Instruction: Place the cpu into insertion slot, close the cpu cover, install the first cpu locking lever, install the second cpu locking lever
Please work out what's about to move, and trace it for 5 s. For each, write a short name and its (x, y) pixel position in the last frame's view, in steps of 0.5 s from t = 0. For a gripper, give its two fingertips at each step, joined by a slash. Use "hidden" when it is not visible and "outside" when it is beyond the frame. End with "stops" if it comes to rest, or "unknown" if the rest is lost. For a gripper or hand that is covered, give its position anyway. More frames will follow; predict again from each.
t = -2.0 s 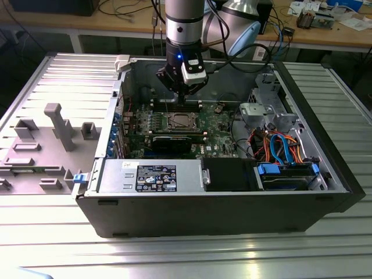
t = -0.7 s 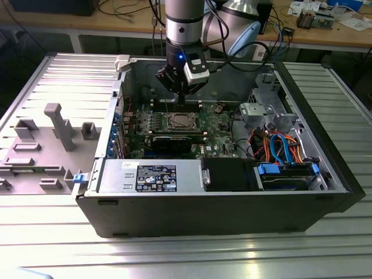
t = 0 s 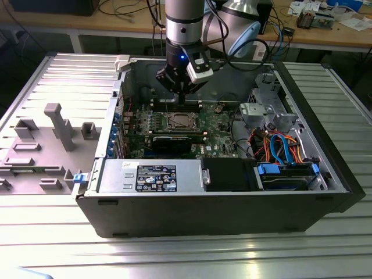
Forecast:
gripper: (181, 110)/(181, 110) (177, 110)/(177, 110) (177, 110)/(177, 110) (176, 110)/(176, 110) (170, 110)/(169, 110) (164, 110)/(163, 110) (160, 110)/(160, 110) (159, 108)/(159, 108) stops

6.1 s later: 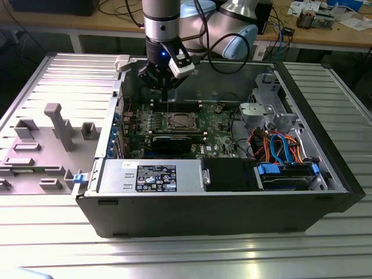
metal CPU locking lever: (168, 106) (171, 106) (174, 106) (177, 107) stops
gripper: (164, 106)/(164, 106) (166, 106)/(165, 106) (169, 107)/(169, 107) (169, 107)/(169, 107) (169, 107)/(169, 107) (169, 108)/(169, 108) (170, 109)/(170, 109) stops

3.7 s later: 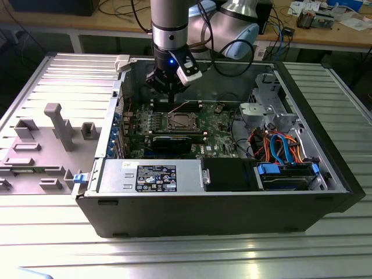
gripper: (171, 109)/(170, 109) (171, 109)/(170, 109) (171, 110)/(171, 110) (172, 110)/(172, 110) (173, 110)/(173, 110) (175, 110)/(175, 110) (176, 110)/(176, 110) (178, 111)/(178, 111) (179, 111)/(179, 111) (181, 111)/(180, 111) (183, 112)/(182, 112)

